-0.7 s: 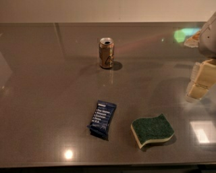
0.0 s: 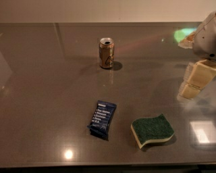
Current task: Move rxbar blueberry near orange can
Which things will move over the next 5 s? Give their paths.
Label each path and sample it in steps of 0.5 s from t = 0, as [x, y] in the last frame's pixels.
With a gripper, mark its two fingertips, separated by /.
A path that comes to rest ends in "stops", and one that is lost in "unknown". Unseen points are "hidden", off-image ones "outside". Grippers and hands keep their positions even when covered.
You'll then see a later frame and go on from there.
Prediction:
blue rxbar snack bar: [102, 118] [102, 118] [102, 118] [102, 118] [102, 118] [102, 118] [102, 118] [100, 116] [100, 115] [105, 106] [120, 85]
robot gripper: [181, 100]/[179, 45] [157, 107]/[159, 52] [134, 114]/[138, 59] [116, 122]/[122, 68] [111, 130]/[115, 78] [105, 138]/[108, 88] [101, 141]/[105, 94] [98, 131]/[102, 99] [97, 128]/[101, 101] [102, 117]/[106, 97] [119, 91]/[121, 81]

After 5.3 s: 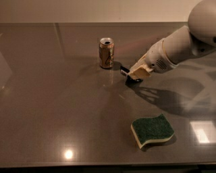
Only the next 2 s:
blue rxbar snack bar: [131, 74] [131, 67] [128, 64] [124, 63] [120, 61]
robot gripper: [129, 76]/[130, 70] [129, 68]/[130, 63] [126, 64]/[127, 59] [122, 62]/[123, 58] [118, 61]/[118, 56]

